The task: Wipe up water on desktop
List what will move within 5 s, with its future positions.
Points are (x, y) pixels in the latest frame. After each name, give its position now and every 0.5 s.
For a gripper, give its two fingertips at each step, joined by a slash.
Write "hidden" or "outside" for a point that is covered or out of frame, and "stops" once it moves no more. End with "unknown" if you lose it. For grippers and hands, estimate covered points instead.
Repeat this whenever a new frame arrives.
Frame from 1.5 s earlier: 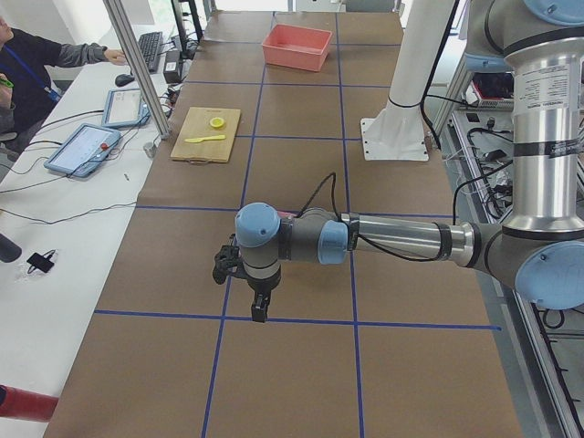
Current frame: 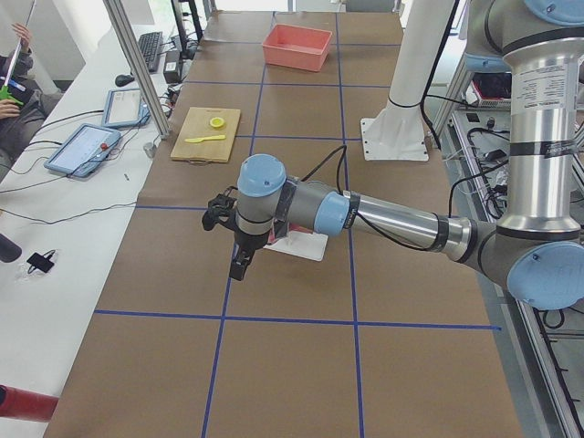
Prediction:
pink cloth: (287, 227) (287, 227) (287, 227) (287, 227) (287, 225) (287, 222) (277, 212) (268, 203) (261, 163) (255, 126) hidden
left gripper: (235, 279)/(239, 273) (247, 266)/(251, 259) (258, 252)/(263, 245) (272, 240)/(277, 233) (278, 234)/(282, 229) (280, 229)/(283, 225) (272, 218)/(275, 215) (264, 206)/(267, 204) (258, 162)/(261, 160) (256, 119)/(259, 116) (272, 108)/(275, 105)
right gripper: outside outside outside (301, 14)/(303, 12) (301, 14)/(303, 12) (301, 14)/(303, 12) (297, 18)/(299, 16) (293, 22)/(295, 20) (294, 52)/(299, 56) (295, 81)/(304, 92) (294, 90)/(305, 101)

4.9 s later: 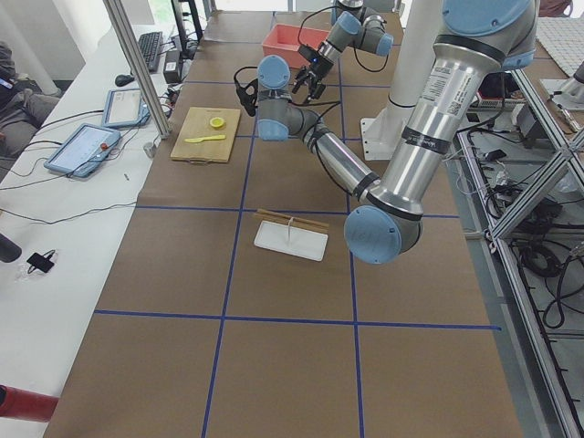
pink cloth: hidden hidden hidden (296, 95) (294, 92) (293, 90) (292, 88) (292, 91) (293, 95) (294, 95) (299, 78)
left gripper: (274, 104)/(276, 101) (267, 120)/(270, 116) (260, 136)/(264, 130) (252, 154)/(257, 146) (242, 206)/(246, 199) (231, 258)/(235, 251) (222, 305)/(225, 299) (222, 306)/(226, 300) stops
right gripper: (294, 92)/(306, 103) (294, 85)/(303, 94) (294, 79)/(300, 85) (294, 72)/(297, 76) (293, 73)/(297, 76) (293, 73)/(296, 76) (292, 74)/(295, 76) (295, 76)/(298, 78) (298, 78)/(301, 80) (301, 80)/(304, 82) outside

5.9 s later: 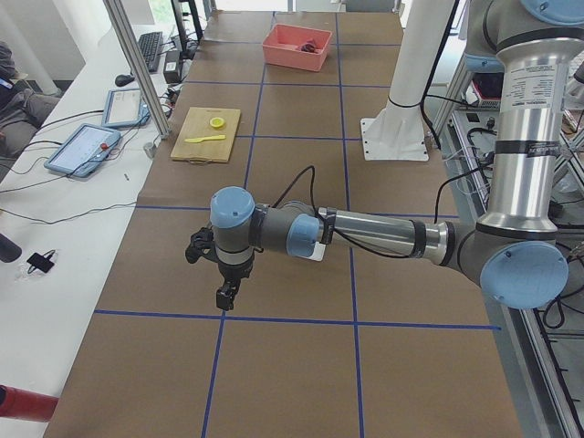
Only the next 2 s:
left gripper: (224, 309)/(227, 303) (232, 320)/(236, 314) (240, 331)/(244, 325) (244, 334)/(248, 327) (248, 336)/(251, 329)

